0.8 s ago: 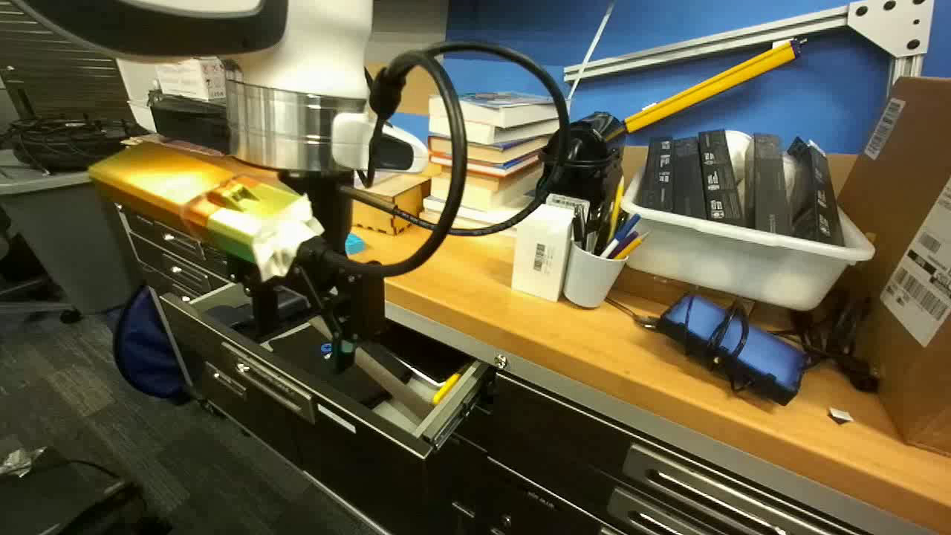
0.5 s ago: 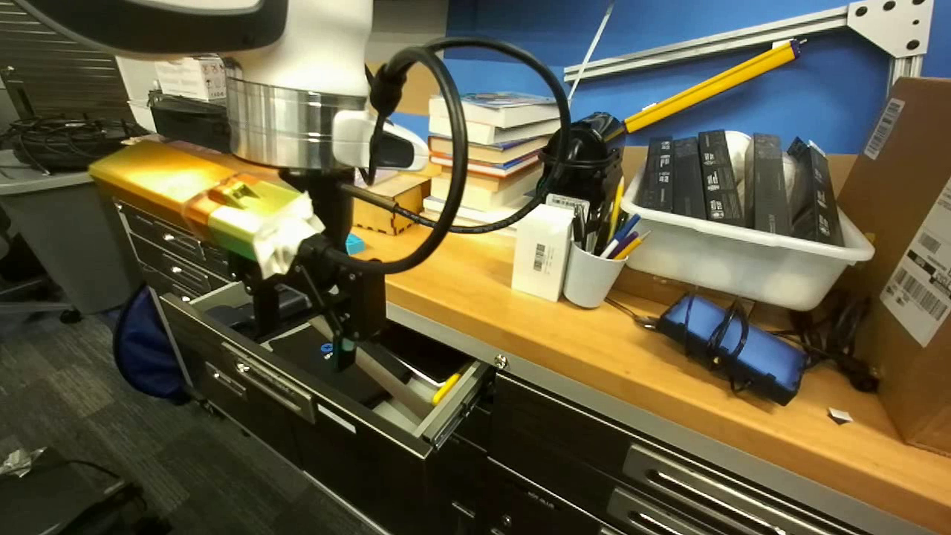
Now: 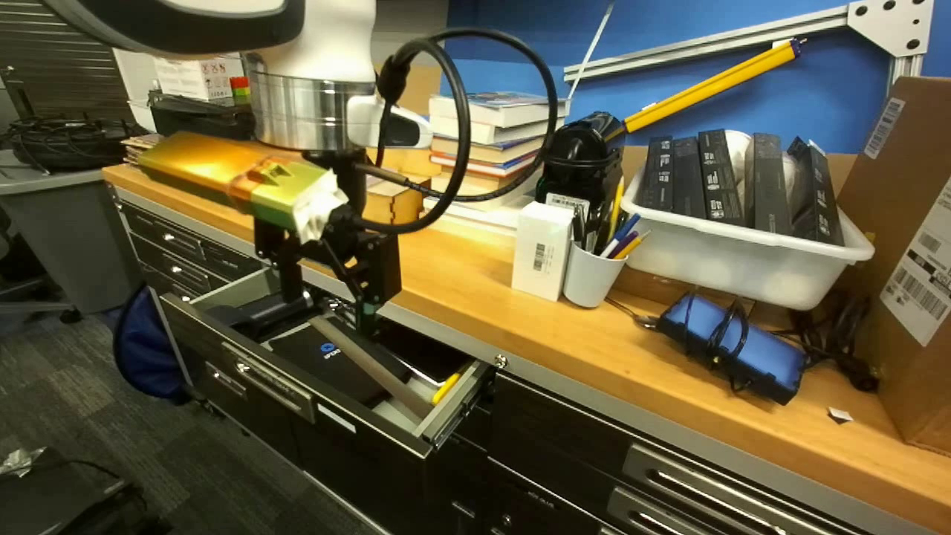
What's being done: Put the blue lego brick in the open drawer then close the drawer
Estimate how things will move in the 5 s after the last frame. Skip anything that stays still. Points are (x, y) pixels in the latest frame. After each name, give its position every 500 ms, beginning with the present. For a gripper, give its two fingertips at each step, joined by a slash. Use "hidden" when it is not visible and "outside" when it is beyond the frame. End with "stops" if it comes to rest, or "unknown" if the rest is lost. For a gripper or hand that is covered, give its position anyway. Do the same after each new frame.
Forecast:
blue lego brick: (348, 242) (348, 242) (347, 242) (346, 242) (351, 239) (349, 236) (345, 235) (346, 235) (347, 240) (342, 272) (333, 331)
gripper: (364, 332)/(296, 304) (382, 265)/(323, 254) (384, 254)/(338, 244) (366, 249)/(328, 239) (370, 244)/(336, 235) (368, 241)/(333, 232) (357, 240)/(319, 229) (371, 243)/(333, 235) (362, 242)/(343, 239) (356, 268)/(340, 263) (337, 351)/(321, 342)

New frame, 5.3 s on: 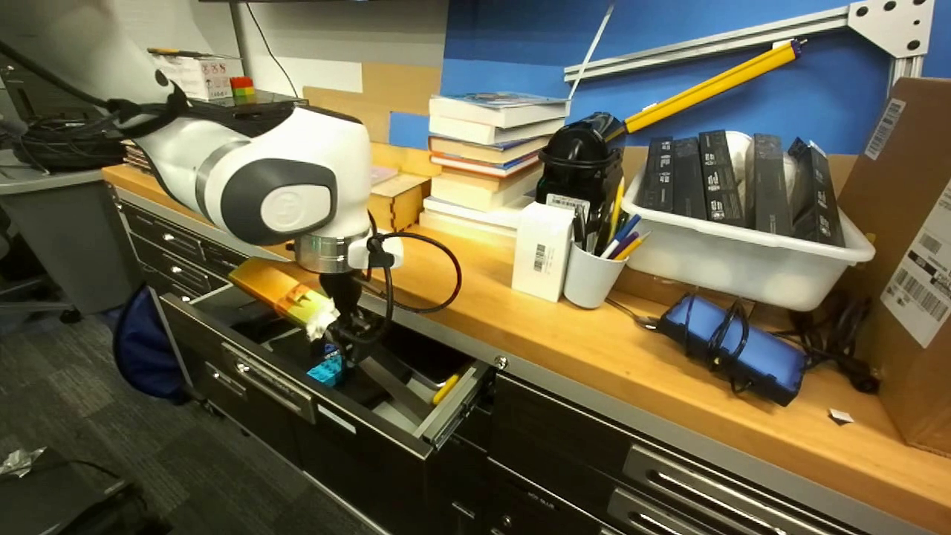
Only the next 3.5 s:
blue lego brick: (327, 370) (327, 370) (327, 370) (337, 363) (348, 356) (374, 333) hidden hidden
black drawer with metal handle: (324, 369) (324, 369) (324, 369) (332, 364) (339, 360) (365, 342) (379, 333) (380, 331)
gripper: (346, 375)/(319, 357) (351, 385)/(315, 354) (335, 395)/(300, 361) (286, 452)/(243, 414) (323, 433)/(288, 395) (359, 398)/(336, 360) (406, 388)/(386, 352) (400, 378)/(377, 347)

